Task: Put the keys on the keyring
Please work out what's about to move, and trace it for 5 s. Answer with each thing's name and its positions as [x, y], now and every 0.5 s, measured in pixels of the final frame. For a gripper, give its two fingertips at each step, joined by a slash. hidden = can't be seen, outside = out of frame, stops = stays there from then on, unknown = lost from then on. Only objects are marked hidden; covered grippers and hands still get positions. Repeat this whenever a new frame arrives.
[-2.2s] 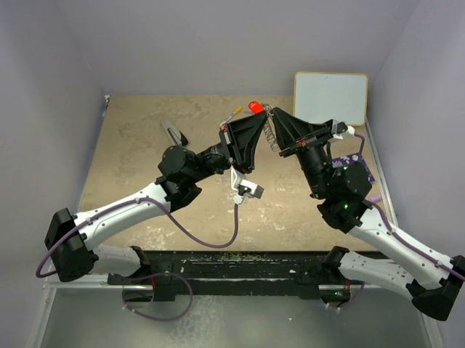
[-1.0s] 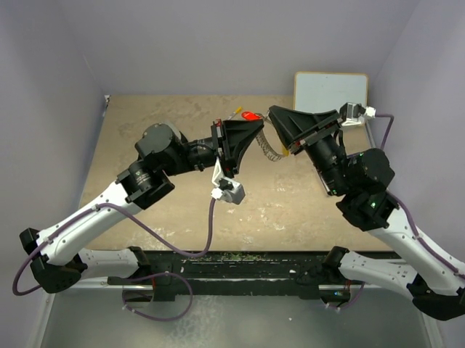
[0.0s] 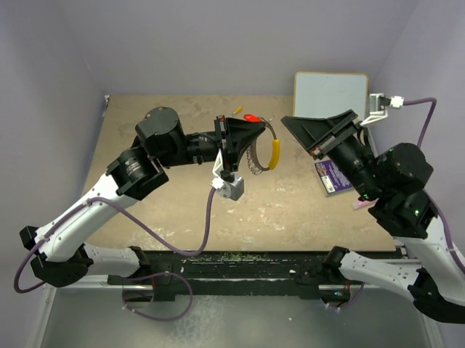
large keyring with yellow grip: [263, 146] [266, 152] [272, 148] [275, 155] [270, 158] [266, 163] [265, 158] [261, 167] [259, 174] [262, 173] [258, 171]
key with red tag: [253, 119] [254, 125] [254, 126] [254, 128] [256, 130] [256, 129] [255, 131] [253, 136] [251, 141] stops
robot's left gripper: [266, 126]/[266, 126] [268, 133]/[268, 133] [267, 134]/[267, 134] [267, 137]/[267, 137] [267, 137]/[267, 137] [267, 137]/[267, 137] [265, 135]/[265, 135] [263, 148]/[263, 148] [260, 153]/[260, 153] stops
robot's right gripper: [281, 116]/[282, 117] [275, 122]/[276, 123] [269, 125]/[271, 127] [268, 126]/[269, 126] [275, 131]/[275, 131] [286, 129]/[286, 129] [292, 116]/[291, 119] [275, 130]/[276, 133] [266, 137]/[268, 142] [262, 139]/[264, 144] [258, 140]/[259, 145]

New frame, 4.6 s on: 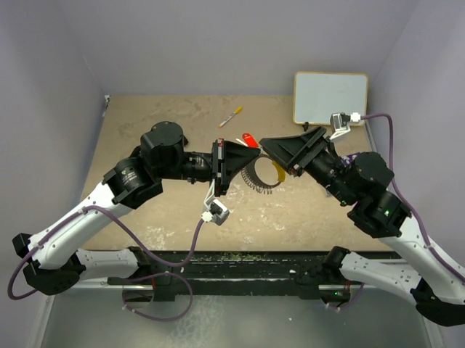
large keyring with yellow grip: [263, 173] [257, 171] [259, 169] [259, 165] [260, 163] [263, 166] [265, 166] [266, 164] [269, 161] [263, 163] [268, 158]
key with red tag: [251, 141] [249, 139] [249, 138] [248, 139] [248, 138] [249, 138] [251, 138] [252, 135] [252, 135] [251, 135] [252, 128]
robot's right gripper: [262, 139]/[264, 144] [259, 141]/[260, 146] [262, 143]/[263, 148] [256, 141]/[258, 146] [258, 143]/[259, 143] [261, 143]/[261, 143] [268, 139]/[268, 139] [267, 136]/[267, 136] [264, 134]/[264, 134] [267, 138]/[267, 138] [268, 139]/[268, 139]

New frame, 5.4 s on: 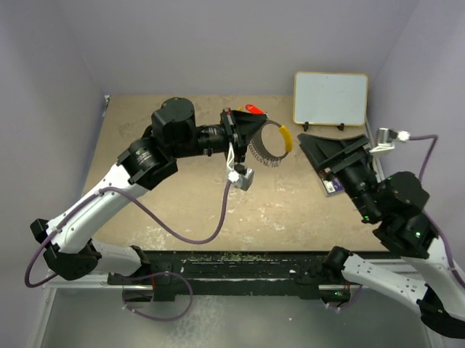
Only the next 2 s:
large keyring with yellow grip: [270, 143] [239, 138] [258, 162] [276, 172] [267, 180]
robot's left gripper: [267, 118]/[267, 118] [250, 114]/[250, 114] [258, 150]/[258, 150] [262, 158]/[262, 158] [243, 172]/[241, 182]
robot's right gripper: [298, 133]/[300, 140] [301, 149]/[317, 160] [286, 157]/[310, 168] [294, 159]/[317, 170] [278, 168]/[304, 176]

